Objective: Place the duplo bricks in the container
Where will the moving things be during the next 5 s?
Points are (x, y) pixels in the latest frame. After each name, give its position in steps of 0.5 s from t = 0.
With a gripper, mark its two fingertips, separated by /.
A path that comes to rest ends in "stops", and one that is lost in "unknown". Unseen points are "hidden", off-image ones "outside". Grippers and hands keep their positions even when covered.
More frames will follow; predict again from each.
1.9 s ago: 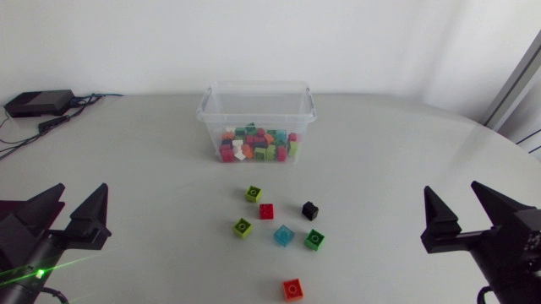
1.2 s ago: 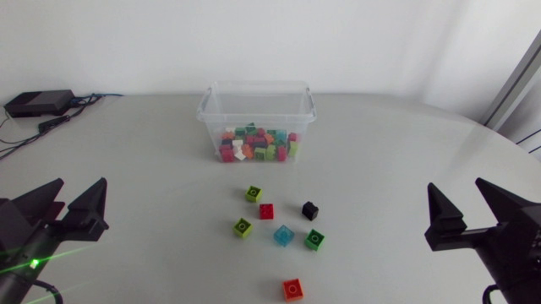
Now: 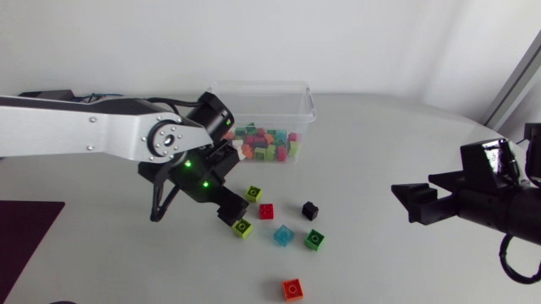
lime green duplo brick: (243, 228) (243, 228) (243, 228) (242, 226) (239, 206) (236, 155) (236, 110) (239, 86) (253, 135) (256, 148) (256, 148)
green duplo brick: (314, 240) (314, 240) (314, 240) (314, 240) (314, 240) hidden hidden (310, 182) (306, 135) hidden hidden
robot's left gripper: (211, 200)/(237, 221) (223, 213)/(243, 233) (230, 223)/(247, 240) (238, 228)/(248, 238) (232, 207)/(240, 215) (223, 153)/(232, 158) (229, 93)/(239, 95) (234, 89)/(245, 91) (218, 81)/(245, 89) (212, 123)/(232, 144) (222, 150)/(233, 178)
robot's right gripper: (387, 192)/(426, 183) (368, 212)/(399, 189) (351, 227)/(377, 200) (333, 244)/(354, 216) (311, 253)/(329, 225) (308, 252)/(318, 235) (310, 229)/(317, 219) (306, 195)/(314, 186) (302, 142)/(311, 135) (289, 111)/(298, 106) (281, 97)/(290, 93)

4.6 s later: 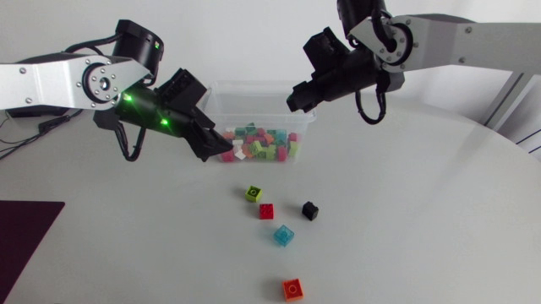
lime green duplo brick: (253, 193) (253, 193) (253, 193) (253, 193) (253, 193) (253, 193) (252, 188) (241, 172) (238, 151) hidden hidden
black duplo brick: (310, 210) (310, 210) (310, 210) (310, 210) (310, 210) (310, 210) (310, 210) (308, 210) (307, 201) (306, 176) (302, 149)
robot's left gripper: (215, 130)/(233, 153) (225, 154)/(235, 182) (232, 163)/(237, 194) (244, 174)/(242, 205) (251, 180)/(244, 209) (258, 185)/(250, 209) (255, 193)/(252, 202) (244, 172)/(241, 182) (242, 133)/(242, 143) (241, 71)/(247, 79) (231, 71)/(249, 87)
robot's right gripper: (288, 108)/(298, 103) (279, 95)/(288, 91) (266, 99)/(286, 89) (292, 98)/(322, 83) (306, 162)/(333, 143) (302, 196)/(328, 174) (304, 215)/(328, 193) (305, 221)/(324, 205) (307, 219)/(315, 213) (306, 203)/(312, 198) (301, 154)/(308, 149)

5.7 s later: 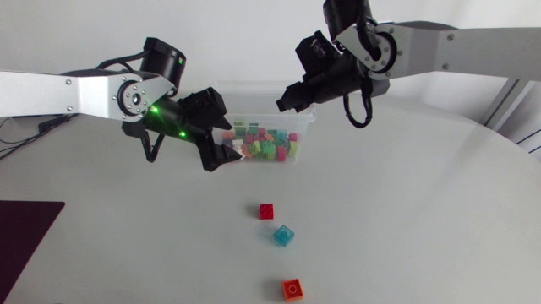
black duplo brick: (289, 95) (284, 98) (280, 132) (278, 139) stops
red duplo brick: (266, 211) (266, 211) (266, 211) (266, 211) (263, 200) (255, 171) (247, 143) (243, 108) (241, 95) (235, 112) (234, 123)
robot's left gripper: (232, 131)/(241, 162) (239, 160)/(243, 193) (259, 193)/(258, 227) (267, 197)/(266, 226) (266, 212)/(266, 225) (248, 197)/(249, 207) (240, 149)/(243, 158) (240, 106)/(246, 114) (239, 86)/(247, 93) (214, 71)/(239, 85) (182, 83)/(211, 95)
robot's right gripper: (285, 106)/(292, 103) (276, 94)/(285, 90) (298, 94)/(329, 82) (319, 154)/(349, 139) (312, 193)/(339, 174) (293, 239)/(315, 213) (281, 248)/(300, 222) (276, 248)/(291, 229) (286, 241)/(294, 232) (288, 179)/(297, 172) (278, 103)/(289, 98)

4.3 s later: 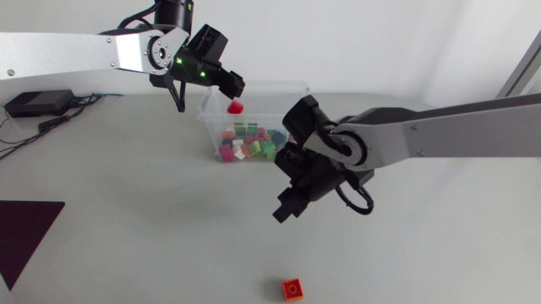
red duplo brick: (235, 107) (234, 119) (234, 130) (233, 137) stops
translucent blue duplo brick: hidden hidden hidden (276, 133) (287, 150) (290, 155) (290, 155) (290, 155) (290, 155) (290, 155) hidden
orange duplo brick: (292, 290) (292, 290) (292, 290) (292, 290) (292, 290) (292, 290) (292, 290) (292, 290) (292, 290) (290, 291) (281, 210)
robot's left gripper: (228, 77)/(245, 89) (190, 78)/(218, 90) (173, 81)/(205, 95) (153, 85)/(188, 100) (126, 94)/(166, 107) (101, 113)/(146, 123) (86, 137)/(134, 147) (75, 158)/(124, 166) (55, 167)/(107, 172) (39, 170)/(91, 171) (50, 184)/(101, 184)
robot's right gripper: (286, 212)/(294, 203) (286, 128)/(296, 122) (273, 97)/(284, 93) (265, 97)/(282, 90) (278, 104)/(310, 90) (283, 202)/(304, 169) (298, 291)/(294, 242) outside/(295, 264) outside/(298, 274) outside/(292, 289) (283, 241)/(284, 225)

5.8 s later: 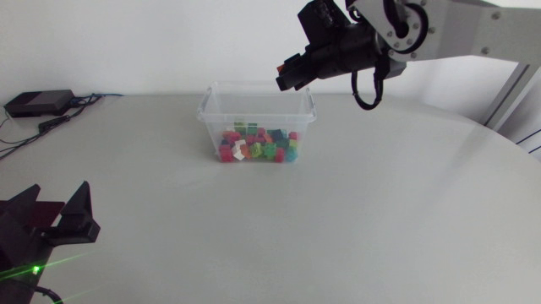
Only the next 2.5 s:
orange duplo brick: (284, 71) (269, 70) (273, 141) stops
robot's right gripper: (280, 80)/(290, 74) (266, 77)/(276, 73) (261, 83)/(289, 72) (335, 70)/(375, 58) (407, 79)/(458, 68) (439, 118)/(499, 104)

